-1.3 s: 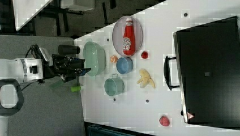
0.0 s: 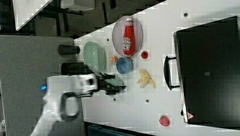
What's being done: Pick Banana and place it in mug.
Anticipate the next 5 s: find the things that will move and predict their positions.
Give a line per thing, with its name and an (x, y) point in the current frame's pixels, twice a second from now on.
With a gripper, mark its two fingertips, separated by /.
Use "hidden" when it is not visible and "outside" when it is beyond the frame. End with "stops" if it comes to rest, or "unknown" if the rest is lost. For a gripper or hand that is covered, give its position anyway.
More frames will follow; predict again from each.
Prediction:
peeled toy banana: (145, 79) (145, 79) (144, 78) (143, 77) (136, 77) (125, 78) (104, 82) (89, 86) (89, 91) (104, 89) (113, 87)
black robot gripper: (116, 76)/(126, 87) (139, 80)/(149, 89) (140, 80)/(149, 86) (142, 79)/(148, 83) (135, 80)/(141, 83) (124, 81)/(130, 84) (103, 85)/(110, 88) (88, 89)/(94, 92) (88, 93)/(93, 96) (101, 89)/(106, 96) (100, 84)/(106, 94)

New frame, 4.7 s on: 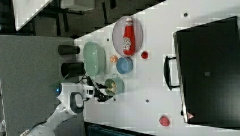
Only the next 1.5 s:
black robot gripper: (108, 87)/(113, 96) (94, 81)/(101, 91) (84, 76)/(93, 91) (77, 73)/(88, 93)

